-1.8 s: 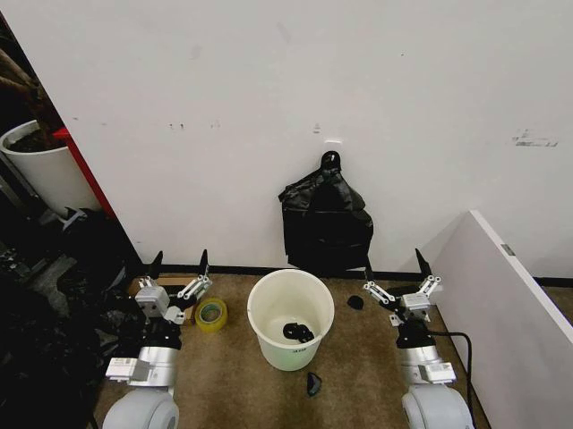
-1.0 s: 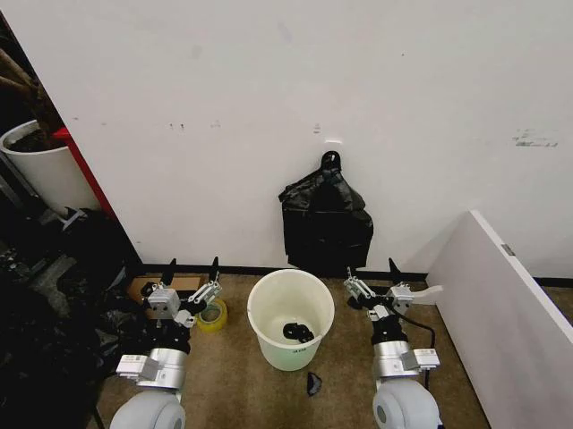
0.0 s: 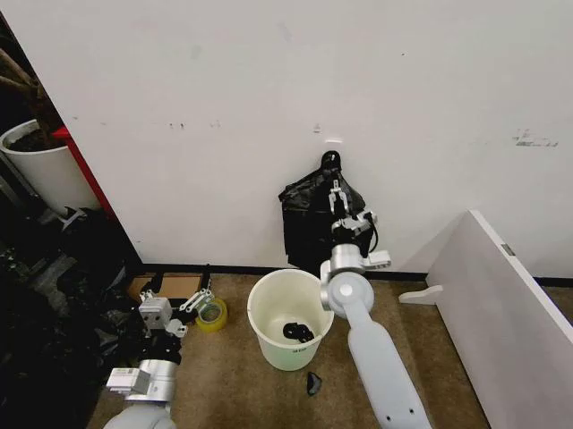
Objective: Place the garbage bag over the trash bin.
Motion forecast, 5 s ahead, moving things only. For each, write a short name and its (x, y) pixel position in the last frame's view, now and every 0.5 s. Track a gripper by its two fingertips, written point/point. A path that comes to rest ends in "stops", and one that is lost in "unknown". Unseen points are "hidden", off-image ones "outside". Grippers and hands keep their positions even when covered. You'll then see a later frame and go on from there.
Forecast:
robot's right gripper: (342, 194)/(337, 173) (337, 186)/(329, 169) (334, 177)/(328, 168) (332, 176)/(332, 176) (336, 204)/(336, 204) (335, 243)/(335, 243) (340, 274)/(340, 274) (334, 294)/(334, 294) (335, 295)/(335, 295) (326, 239)/(313, 238) (330, 231)/(304, 227)

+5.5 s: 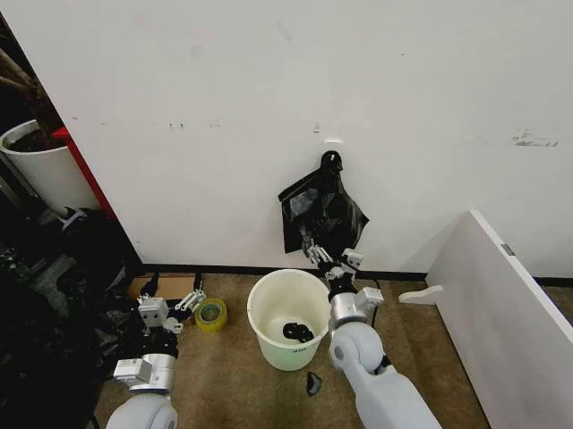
black garbage bag: (327, 214) (328, 216) (331, 217) (332, 223) (333, 226) (334, 224) (325, 222) (319, 221) stops
robot's left gripper: (159, 272)/(198, 268) (156, 273)/(195, 269) (158, 272)/(197, 268) (159, 273)/(197, 268) (158, 272)/(197, 268) (156, 273)/(195, 269) (156, 273)/(195, 269) (156, 273)/(195, 269) (184, 210)/(218, 219) (238, 196)/(259, 213) (268, 211)/(288, 226)
robot's right gripper: (341, 239)/(316, 231) (330, 231)/(319, 228) (330, 244)/(330, 244) (333, 278)/(332, 278) (337, 284)/(337, 284) (349, 246)/(340, 247) (380, 261)/(347, 262) (355, 235)/(320, 253) (365, 231)/(328, 245) (373, 230)/(334, 240) (374, 231)/(335, 241)

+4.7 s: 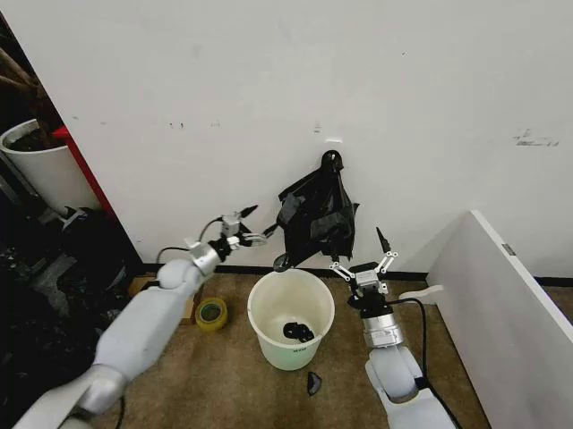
robot's left gripper: (256, 205)/(275, 221) (272, 209)/(292, 225) (286, 217)/(298, 227) (292, 223)/(294, 224) (286, 230)/(286, 230) (291, 233)/(291, 233) (292, 232)/(292, 232) (290, 234)/(290, 234) (290, 237)/(290, 237) stops
robot's right gripper: (376, 230)/(336, 240) (372, 231)/(333, 242) (373, 231)/(333, 242) (372, 230)/(333, 242) (349, 225)/(312, 246) (329, 214)/(309, 238) (332, 227)/(325, 253) (331, 226)/(327, 252) (338, 231)/(332, 243) (346, 238)/(346, 238) (335, 235)/(335, 235)

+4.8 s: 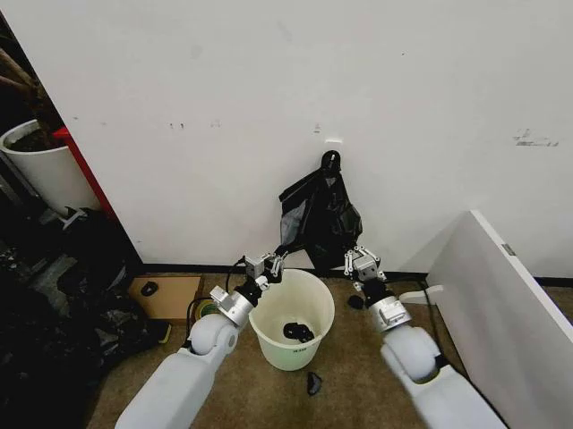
robot's left gripper: (290, 240)/(290, 240) (289, 235)/(289, 235) (289, 233)/(289, 233) (296, 237)/(296, 237) (294, 238)/(294, 238) (294, 241)/(294, 241) (291, 244)/(291, 244) (291, 246)/(291, 246) (288, 236)/(288, 236) (276, 228)/(276, 228) (281, 227)/(281, 227)
robot's right gripper: (344, 233)/(344, 233) (328, 241)/(326, 241) (341, 225)/(318, 240) (340, 210)/(322, 240) (331, 217)/(325, 239) (345, 211)/(336, 240) (341, 220)/(338, 233) (338, 218)/(338, 218) (339, 214)/(339, 214) (338, 210)/(338, 210) (345, 237)/(340, 239)

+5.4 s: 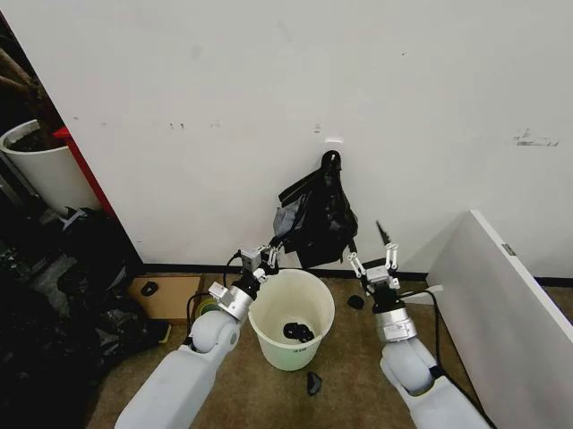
black garbage bag: (319, 223) (318, 223) (317, 223) (315, 223) (314, 222) (314, 221) (315, 221) (317, 222) (315, 222) (313, 223) (312, 240)
robot's left gripper: (283, 231)/(284, 231) (285, 237)/(286, 237) (288, 238)/(288, 238) (285, 239)/(285, 239) (284, 240)/(284, 240) (283, 243)/(283, 243) (284, 244)/(284, 244) (283, 243)/(283, 243) (281, 241)/(281, 241) (273, 236)/(274, 236) (269, 248)/(269, 248)
robot's right gripper: (376, 225)/(353, 232) (358, 202)/(328, 231) (332, 176)/(326, 213) (308, 201)/(318, 232) (320, 209)/(333, 238) (329, 225)/(339, 242) (335, 229)/(346, 247) (342, 237)/(344, 241) (327, 219)/(327, 219) (341, 220)/(341, 220) (361, 240)/(361, 240)

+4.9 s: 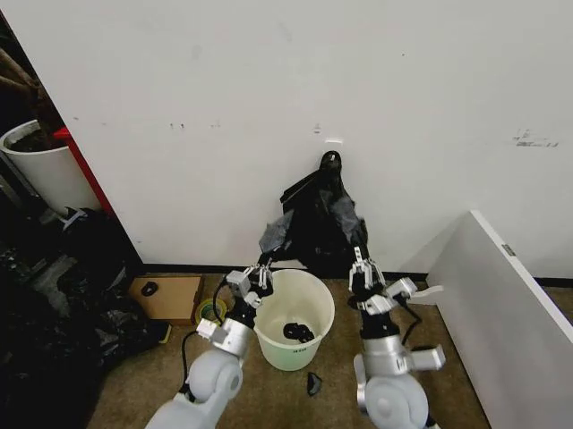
black garbage bag: (317, 231) (297, 263) (283, 280) (281, 288) (286, 297) (291, 305) (293, 312) (292, 317) (294, 319) (293, 318) (287, 324)
robot's left gripper: (271, 246)/(271, 246) (237, 242)/(237, 242) (231, 238)/(231, 238) (238, 245)/(238, 245) (247, 263)/(247, 263) (240, 286)/(240, 286) (244, 305)/(245, 305) (245, 327)/(245, 327) (250, 331)/(250, 331) (241, 331)/(241, 331) (230, 331)/(233, 331)
robot's right gripper: (358, 233)/(358, 233) (356, 265)/(355, 265) (331, 269)/(331, 269) (314, 268)/(314, 268) (304, 282)/(303, 282) (328, 282)/(327, 282) (334, 327)/(334, 327) (345, 340)/(345, 340) (345, 353)/(344, 353) (344, 342)/(344, 343) (346, 349)/(342, 356)

